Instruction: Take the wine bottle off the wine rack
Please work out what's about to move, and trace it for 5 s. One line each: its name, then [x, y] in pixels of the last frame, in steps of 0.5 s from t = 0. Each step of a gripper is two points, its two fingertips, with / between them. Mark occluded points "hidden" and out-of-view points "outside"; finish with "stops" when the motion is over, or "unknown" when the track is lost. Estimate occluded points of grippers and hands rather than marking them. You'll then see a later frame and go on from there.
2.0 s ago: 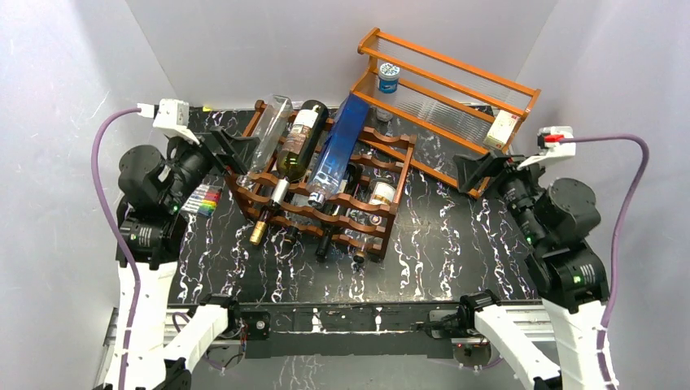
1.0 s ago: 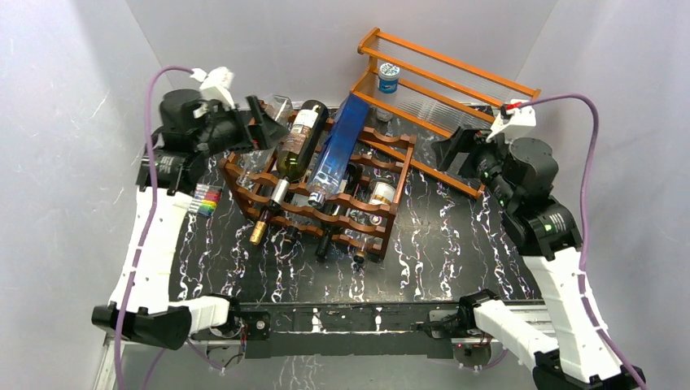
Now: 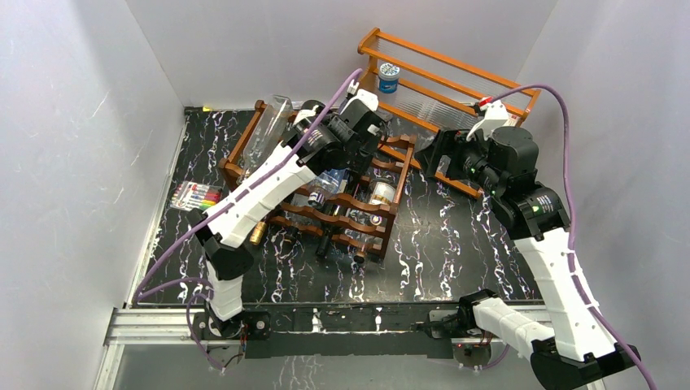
blue square bottle: [339, 149] [339, 149] [338, 149] [335, 150] [332, 151] [327, 154] [324, 158] [323, 154] [365, 92] [423, 102] [466, 142]
robot's left gripper: [321, 145]/[354, 160] [319, 149]/[346, 164] [325, 152]/[344, 163] [323, 151]/[344, 159] [317, 154]/[338, 158] [313, 157]/[334, 159] [313, 158]/[334, 160] [292, 143]/[327, 147] [219, 123]/[256, 127] [254, 133]/[291, 138] [265, 141]/[300, 146]
robot's right gripper: [417, 154]/[449, 153] [419, 156]/[452, 154] [419, 158]/[451, 156] [418, 164]/[451, 153] [375, 171]/[386, 134] [338, 167]/[337, 130] [323, 163]/[321, 135] [322, 168]/[322, 141] [329, 131]/[344, 104] [413, 102]/[446, 86] [443, 142]/[473, 136]

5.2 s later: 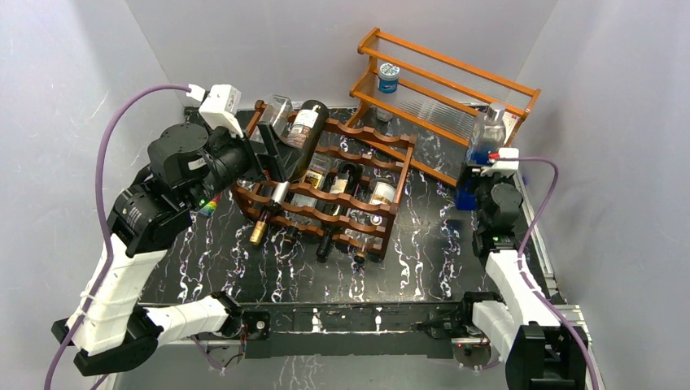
blue square bottle: [480, 159] [453, 171] [449, 171] [449, 172] [453, 180] stops
green wine bottle: [300, 145] [300, 145] [300, 145] [300, 145] [300, 145] [300, 145] [300, 145] [300, 145] [300, 145] [300, 147] [299, 168]
robot's left gripper: [268, 146]/[302, 151] [275, 154]/[309, 160] [276, 154]/[310, 161] [280, 155]/[313, 162] [280, 161]/[313, 168] [289, 164]/[324, 170] [279, 148]/[315, 156] [282, 144]/[316, 153] [286, 152]/[311, 159] [286, 147]/[313, 153] [284, 150]/[310, 153]
robot's right gripper: [464, 160]/[490, 161] [437, 173]/[460, 170] [434, 171]/[455, 166] [438, 173]/[460, 169] [440, 165]/[471, 159] [457, 158]/[492, 158] [461, 112]/[495, 113] [392, 134]/[416, 121] [369, 143]/[392, 126] [346, 152]/[370, 126] [343, 167]/[353, 128]

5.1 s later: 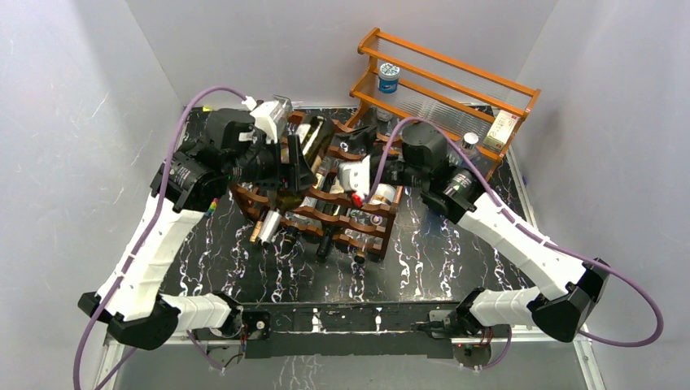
green wine bottle: [299, 172] [303, 187] [305, 193] [311, 191] [319, 164] [320, 146] [322, 133] [314, 98] [236, 61] [210, 94] [220, 126]
robot's left gripper: [292, 178]/[315, 180] [301, 195]/[322, 195] [304, 199]/[325, 200] [303, 187]/[329, 188] [264, 147]/[294, 152] [259, 132]/[288, 129] [299, 115]/[306, 114] [290, 59]/[298, 57] [188, 15]/[196, 11] [173, 62]/[179, 58] [206, 94]/[213, 94]
robot's right gripper: [337, 177]/[336, 137] [320, 178]/[310, 145] [314, 184]/[303, 157] [318, 181]/[314, 153] [326, 172]/[333, 141] [326, 163]/[344, 134] [325, 161]/[345, 133] [324, 137]/[352, 106] [338, 144]/[366, 110] [326, 161]/[352, 130] [315, 142]/[345, 121]

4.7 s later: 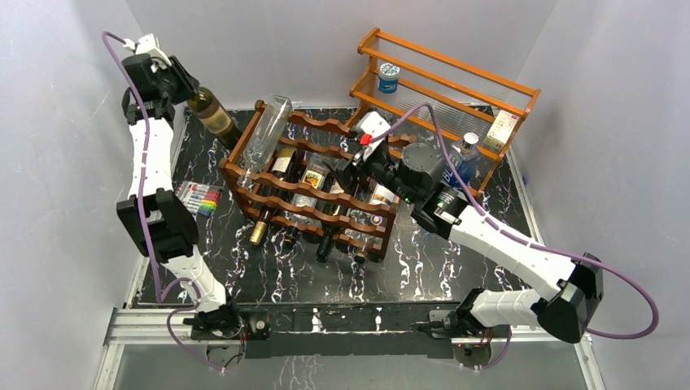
green wine bottle: [213, 116] [224, 132] [227, 137] stops
clear glass bottle: [265, 138] [265, 138] [265, 138] [265, 138] [265, 138] [265, 138] [265, 138] [265, 138] [265, 138] [268, 127] [293, 135]
robot's left gripper: [188, 82]/[195, 80] [216, 100]/[222, 101] [220, 107]/[227, 108] [202, 99]/[232, 100] [187, 116]/[221, 109] [204, 144]/[235, 137] [249, 134]/[280, 136] [257, 139]/[282, 148] [256, 137]/[274, 143] [263, 126]/[282, 126] [291, 149]/[305, 145]
robot's right gripper: [324, 159]/[350, 130] [314, 144]/[343, 122] [309, 153]/[335, 129] [308, 158]/[333, 132] [308, 162]/[318, 125] [298, 149]/[291, 115] [315, 144]/[323, 108] [326, 152]/[340, 115] [332, 160]/[347, 121] [331, 162]/[345, 123] [322, 157]/[321, 118]

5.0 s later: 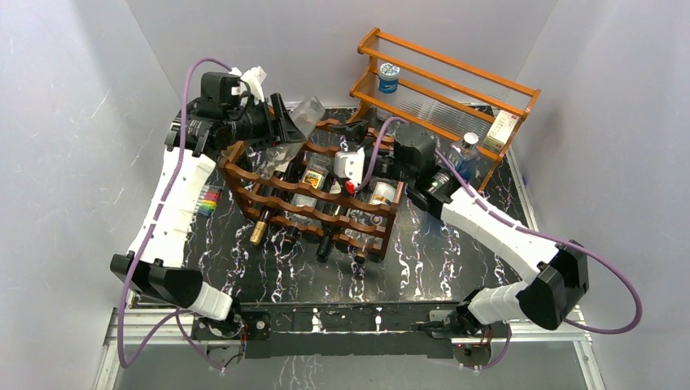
clear glass bottle: [293, 135] [294, 150] [296, 157] [296, 153] [296, 147] [293, 123] [291, 112] [288, 117] [282, 120] [257, 121] [216, 121]
robot's left gripper: [288, 142]/[303, 138] [293, 153]/[307, 153] [294, 160]/[308, 161] [293, 164]/[307, 166] [284, 140]/[310, 144] [230, 118]/[260, 117] [263, 99]/[288, 100] [260, 86]/[280, 90] [267, 81]/[275, 83] [212, 53]/[224, 54] [170, 92]/[183, 91]
robot's right gripper: [325, 166]/[329, 127] [312, 152]/[308, 114] [303, 160]/[295, 126] [299, 164]/[291, 136] [303, 152]/[303, 124] [299, 137]/[311, 111] [285, 138]/[298, 114] [278, 145]/[290, 122] [275, 149]/[286, 126] [289, 149]/[309, 113] [301, 164]/[319, 130]

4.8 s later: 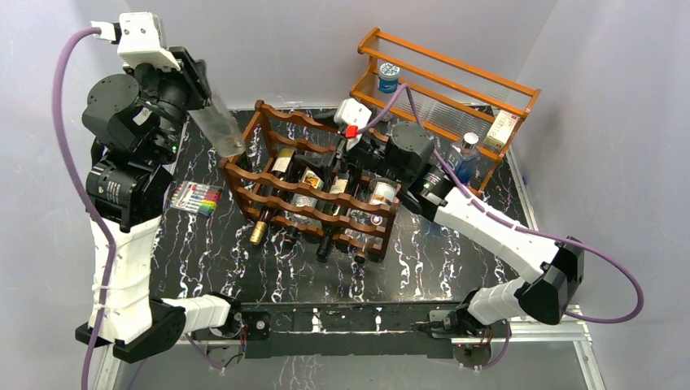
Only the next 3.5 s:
clear glass bottle: [216, 121] hidden [178, 164] [187, 153] [194, 146] stops
robot's left gripper: [187, 61]/[200, 60] [175, 109]/[186, 108] [143, 131]/[152, 127] [159, 116]/[167, 113] [172, 113]/[179, 111] [171, 117]/[183, 113] [173, 131]/[200, 120] [170, 136]/[198, 120]
robot's right gripper: [295, 155]/[314, 118] [301, 165]/[320, 133] [304, 174]/[323, 143] [311, 180]/[329, 148] [310, 181]/[328, 149] [307, 186]/[322, 153] [313, 195]/[329, 164] [333, 205]/[348, 175]

